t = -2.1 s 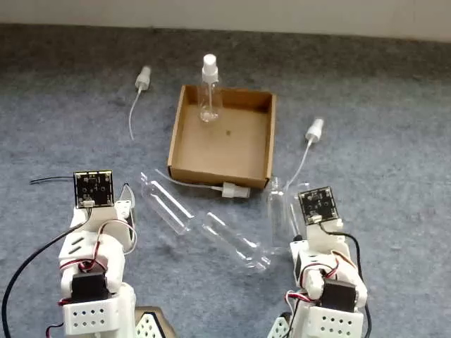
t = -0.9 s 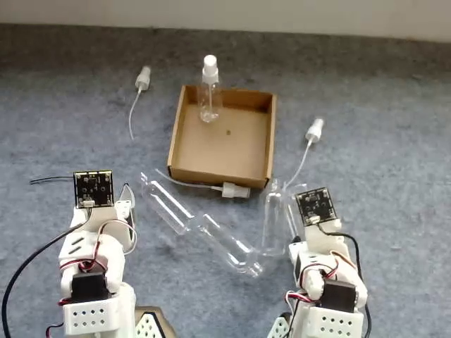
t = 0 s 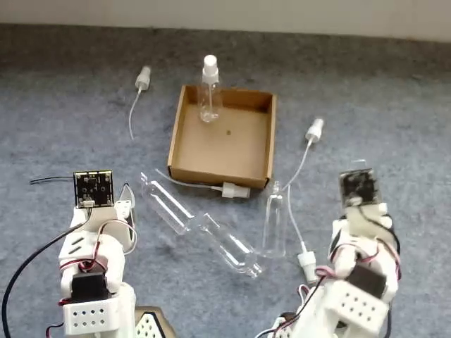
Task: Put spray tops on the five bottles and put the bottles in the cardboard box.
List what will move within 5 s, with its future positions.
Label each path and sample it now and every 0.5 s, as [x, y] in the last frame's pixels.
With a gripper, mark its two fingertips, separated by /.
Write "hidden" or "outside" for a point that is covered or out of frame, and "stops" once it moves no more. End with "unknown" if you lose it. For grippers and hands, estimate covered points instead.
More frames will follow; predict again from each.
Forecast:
clear plastic bottle: [352, 197] [377, 175] [369, 182] [369, 188] [365, 186] [362, 183] hidden [360, 189] [361, 191] [362, 191] hidden
right gripper: [339, 204]/[363, 207] [365, 174]/[388, 180] [358, 185]/[381, 188] [361, 191]/[383, 186] [364, 197]/[388, 193] [360, 202]/[386, 198] [339, 202]/[366, 188] [351, 201]/[368, 176] [355, 204]/[362, 175] [350, 203]/[361, 183] [347, 193]/[368, 183]

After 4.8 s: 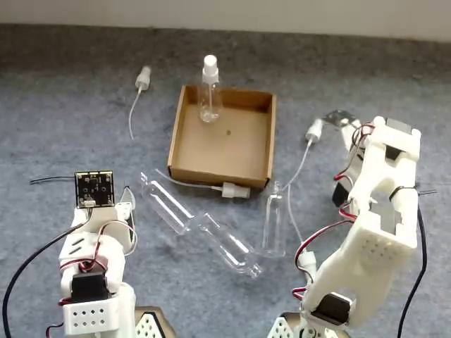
clear plastic bottle: hidden hidden hidden [352, 224] [349, 223] [348, 223] [347, 223] [350, 227] [364, 234] [375, 235] [373, 237]
white spray top with tube: [139, 94] [139, 94] [139, 94] [139, 94] [139, 94] [139, 94] hidden [104, 200] [110, 215] stops
left gripper: [115, 202]/[124, 201] [101, 197]/[111, 197] [88, 138]/[101, 139] [95, 99]/[114, 100] [123, 92]/[145, 93] [122, 93]/[137, 95] [97, 117]/[106, 120] [97, 189]/[107, 195] [106, 199]/[117, 207] [99, 193]/[116, 206] [105, 196]/[122, 205]
right gripper: [345, 201]/[364, 189] [351, 180]/[373, 175] [341, 197]/[364, 192] [333, 205]/[357, 200] [330, 204]/[354, 198] [329, 205]/[353, 198] [328, 209]/[352, 199] [332, 212]/[355, 202] [347, 216]/[371, 208] [360, 217]/[384, 212] [357, 220]/[381, 214]

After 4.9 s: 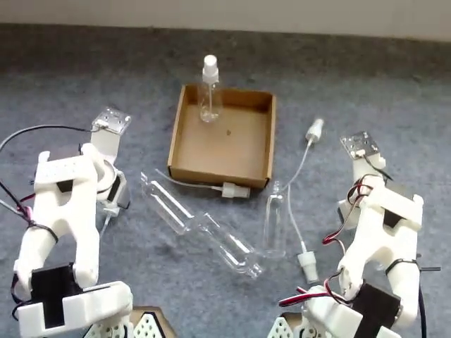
clear plastic bottle: [373, 237] [372, 240] [323, 215] [273, 190] [260, 189] [256, 195] [252, 199] [252, 199] [253, 197] [254, 186] [253, 171]
white spray top with tube: [110, 215] [110, 213] [105, 168] [100, 123] [138, 114] [186, 113] [228, 114] [235, 113] [236, 113] [240, 127] [242, 138]
left gripper: [104, 196]/[123, 206] [108, 197]/[119, 204] [95, 146]/[111, 150] [82, 94]/[102, 97] [121, 83]/[143, 86] [173, 83]/[196, 87] [219, 83]/[242, 89] [229, 81]/[252, 89] [229, 80]/[252, 90] [233, 97]/[254, 106] [233, 110]/[254, 120]
right gripper: [357, 219]/[381, 213] [355, 223]/[379, 216] [305, 200]/[329, 192] [255, 178]/[280, 168] [239, 179]/[265, 166] [232, 186]/[260, 169] [226, 192]/[255, 171] [226, 192]/[255, 171] [227, 189]/[256, 169] [227, 177]/[256, 158] [226, 164]/[256, 145]

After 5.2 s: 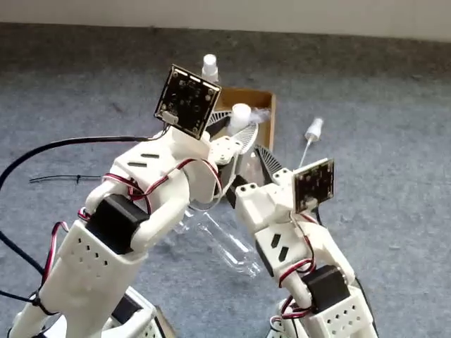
clear plastic bottle: [252, 171] [253, 171] [252, 171] [251, 172] [250, 173] [248, 164] [233, 124] [198, 112] [194, 115] stops
white spray top with tube: [242, 140] [243, 146] [241, 146] [243, 151] [245, 155] [244, 148] [226, 106] [190, 95] stops
left gripper: [233, 113]/[254, 123] [222, 101]/[250, 109] [193, 70]/[225, 77] [179, 77]/[207, 83] [165, 84]/[190, 90] [120, 101]/[139, 103] [76, 165]/[88, 163] [86, 182]/[98, 179] stops
right gripper: [225, 165]/[256, 146] [223, 165]/[254, 142] [223, 154]/[254, 142] [224, 154]/[254, 143] [224, 154]/[254, 143] [223, 145]/[253, 135] [209, 108]/[238, 100] [174, 95]/[201, 88] stops

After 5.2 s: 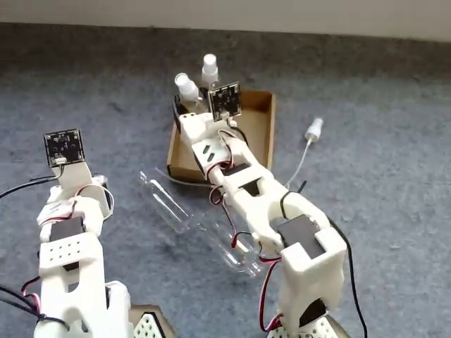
clear plastic bottle: [197, 115] [201, 118] [202, 123] stops
white spray top with tube: [191, 98] [196, 101] [199, 106] stops
left gripper: [89, 184]/[101, 182] [89, 184]/[101, 182] [89, 184]/[101, 182] [89, 184]/[101, 182] [89, 184]/[101, 182] [89, 184]/[101, 182] [89, 185]/[101, 182] [89, 186]/[104, 183] [84, 184]/[105, 180] [81, 181]/[107, 176] [81, 181]/[112, 176]
right gripper: [175, 96]/[202, 88] [180, 101]/[212, 87] [180, 101]/[216, 86] [176, 83]/[214, 71] [181, 68]/[221, 59] [224, 62]/[265, 58] [292, 89]/[332, 90] [351, 133]/[386, 138] [328, 138]/[360, 141] [285, 171]/[316, 168] [264, 205]/[290, 199]

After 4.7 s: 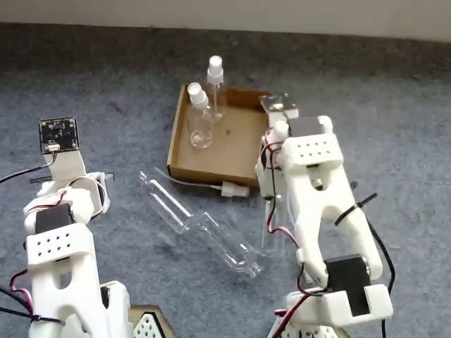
clear plastic bottle: [275, 222] [278, 220] [304, 210] [312, 224] [311, 232] [308, 238] [307, 240] [304, 246] stops
white spray top with tube: [302, 248] [301, 249] [301, 249] [301, 249] [298, 252] [293, 256] [293, 257] [290, 262] stops
left gripper: [81, 181]/[111, 176] [81, 181]/[112, 176] [73, 171]/[106, 166] [123, 175]/[156, 183] [87, 177]/[114, 187] [88, 183]/[106, 204] [150, 179]/[166, 201] [217, 179]/[231, 203] [225, 182]/[235, 202] [225, 186]/[233, 201] [219, 196]/[228, 207]
right gripper: [265, 194]/[295, 187] [263, 213]/[288, 208] [291, 199]/[315, 196] [297, 211]/[319, 202] [295, 219]/[318, 210] [293, 223]/[316, 214] [293, 225]/[315, 216] [290, 233]/[313, 224] stops

